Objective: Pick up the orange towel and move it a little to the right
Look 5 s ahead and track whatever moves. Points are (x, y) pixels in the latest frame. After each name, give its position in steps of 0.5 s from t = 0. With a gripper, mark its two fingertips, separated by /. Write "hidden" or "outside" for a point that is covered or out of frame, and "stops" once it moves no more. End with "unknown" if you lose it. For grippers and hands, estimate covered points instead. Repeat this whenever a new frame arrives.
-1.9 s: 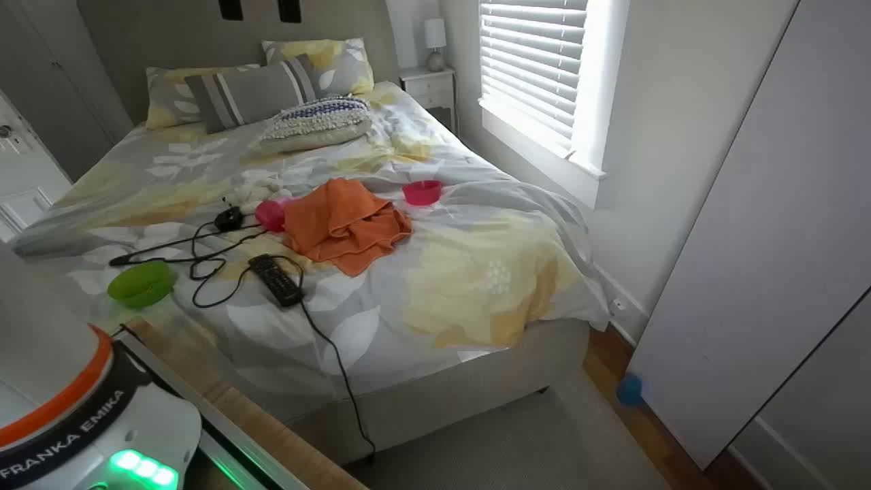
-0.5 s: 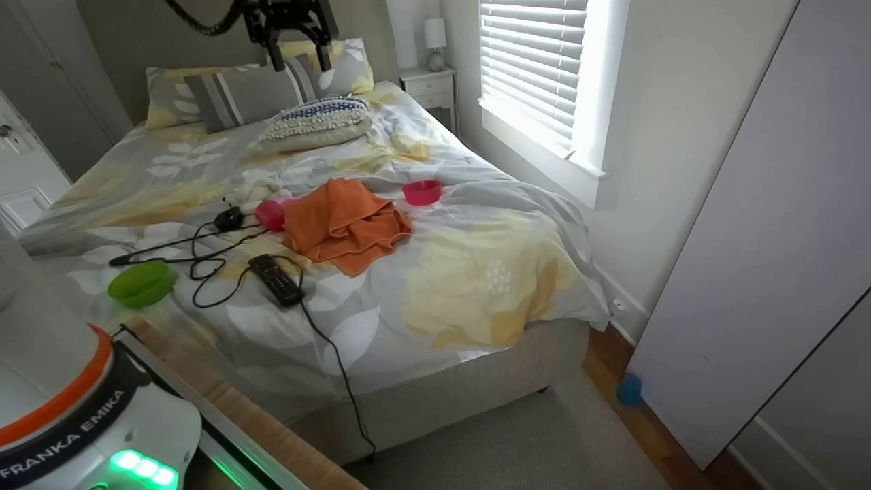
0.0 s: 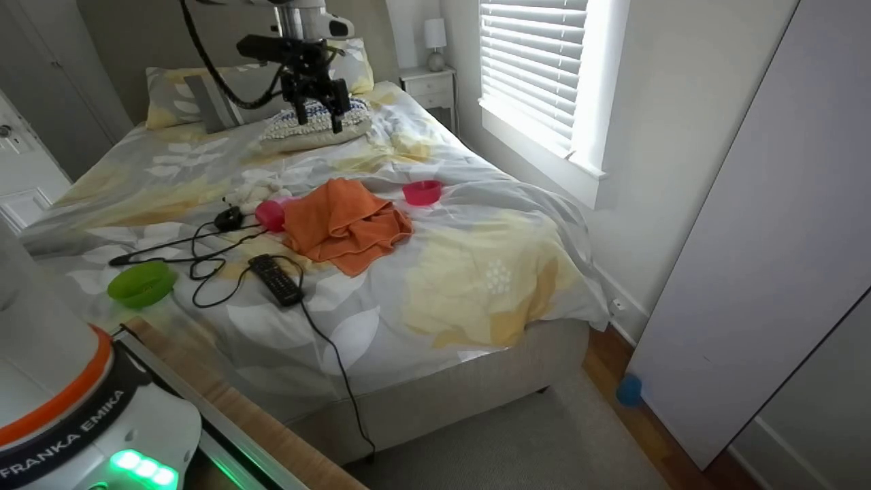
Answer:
gripper: (338, 134)/(307, 127) (350, 158)/(321, 150) (352, 157)/(323, 149) (379, 183)/(350, 172) (395, 199)/(368, 187) (386, 207)/(371, 199) (394, 210)/(376, 199) (382, 206)/(376, 202) (381, 204)/(381, 203) (382, 205)/(378, 202) (385, 212)/(369, 200)

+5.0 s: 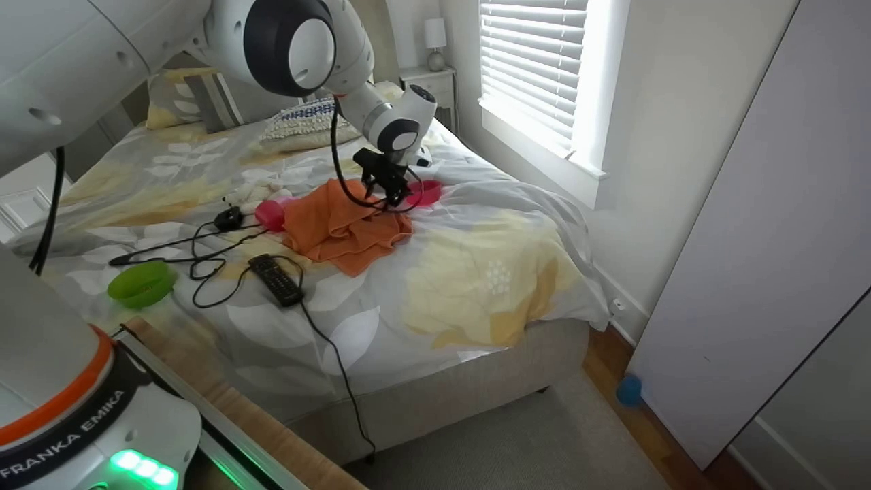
orange towel: (344, 225) (344, 225) (344, 225) (351, 213) (368, 190) (387, 175) (417, 156) (446, 146) (471, 156) (469, 194) (464, 205)
gripper: (385, 212)/(369, 200) (375, 211)/(368, 206) (376, 200)/(375, 200) (398, 138)/(397, 137) (427, 87)/(425, 87) (443, 76)/(442, 76) (468, 57)/(467, 57) outside outside (541, 79)/(540, 80) (551, 138)/(549, 140)

